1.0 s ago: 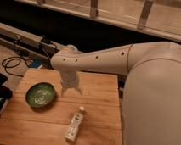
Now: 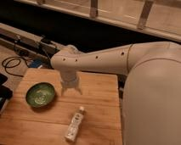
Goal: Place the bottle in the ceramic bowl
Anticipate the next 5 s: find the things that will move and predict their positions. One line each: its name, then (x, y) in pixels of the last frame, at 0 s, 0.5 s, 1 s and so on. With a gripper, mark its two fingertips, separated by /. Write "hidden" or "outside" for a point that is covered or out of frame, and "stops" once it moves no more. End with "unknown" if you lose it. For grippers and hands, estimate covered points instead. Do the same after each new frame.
robot's right gripper: (64, 95)/(82, 93) (64, 95)/(82, 93) (64, 95)/(82, 93) (68, 98)/(85, 96) (76, 107)/(93, 107) (76, 109)/(94, 109) (69, 111)/(87, 112) (66, 111)/(84, 112) (68, 113)/(85, 114) (70, 117)/(87, 119) (73, 120)/(85, 122)

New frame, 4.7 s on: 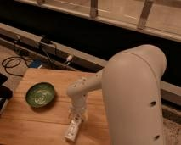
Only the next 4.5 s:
white-labeled plastic bottle: (75, 125) (75, 124) (70, 114) (65, 102) (60, 95) (56, 90) (51, 86) (47, 86) (44, 85) (41, 85)
robot's right gripper: (70, 118)/(86, 120) (74, 119)/(82, 121) (77, 112)/(79, 112) (69, 98)/(70, 98) (57, 90)/(58, 90) (57, 90)/(58, 89) (50, 81)/(52, 80) (40, 82)/(41, 81) (35, 84)/(45, 81) (30, 85)/(49, 79)

